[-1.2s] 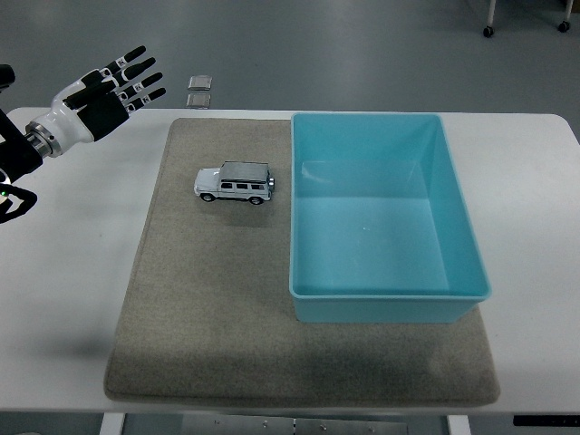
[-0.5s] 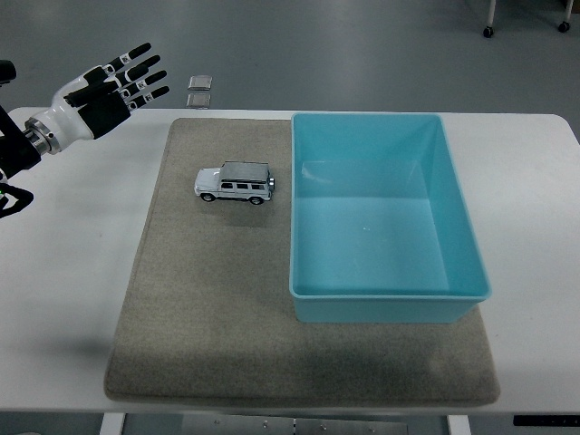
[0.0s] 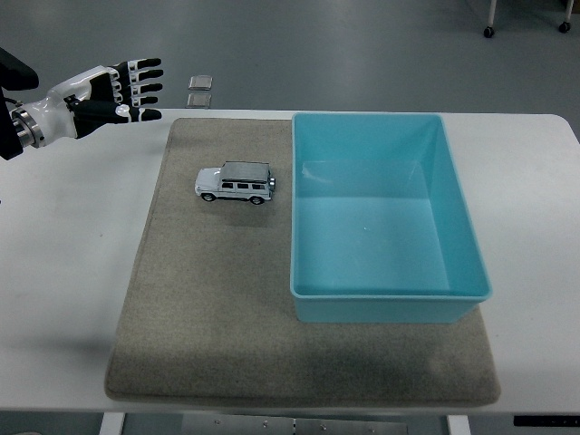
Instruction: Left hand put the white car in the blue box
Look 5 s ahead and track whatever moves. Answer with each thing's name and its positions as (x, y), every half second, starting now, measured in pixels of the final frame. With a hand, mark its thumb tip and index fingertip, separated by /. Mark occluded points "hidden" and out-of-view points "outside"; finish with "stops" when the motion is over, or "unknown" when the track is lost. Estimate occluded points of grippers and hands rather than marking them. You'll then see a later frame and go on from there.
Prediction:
white toy car: (234, 183) (234, 183) (234, 183) (234, 183) (234, 183) (234, 183) (233, 183) (232, 182) (214, 144) (245, 94) (322, 134)
black and white robot hand: (160, 115)/(160, 62) (172, 155)/(188, 88) (199, 173)/(223, 106) (224, 186)/(258, 122) (235, 205)/(274, 147) (236, 212)/(275, 157) (237, 207)/(268, 162) (239, 199)/(260, 169) (220, 163)/(242, 130) (250, 118)/(277, 79) (322, 157)/(357, 118)

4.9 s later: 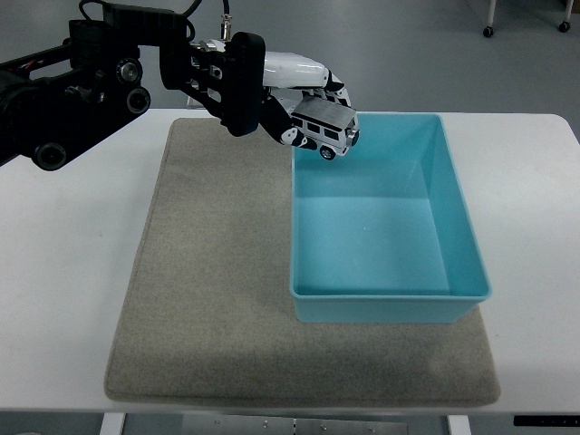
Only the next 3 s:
white toy car: (315, 123) (356, 185) (363, 236) stops
black and white robot hand: (315, 147)/(350, 107) (355, 206)/(390, 171) (363, 217)/(426, 152) (334, 140)/(358, 60) (261, 51)/(257, 9) (225, 49)/(218, 22) (189, 50)/(180, 37)

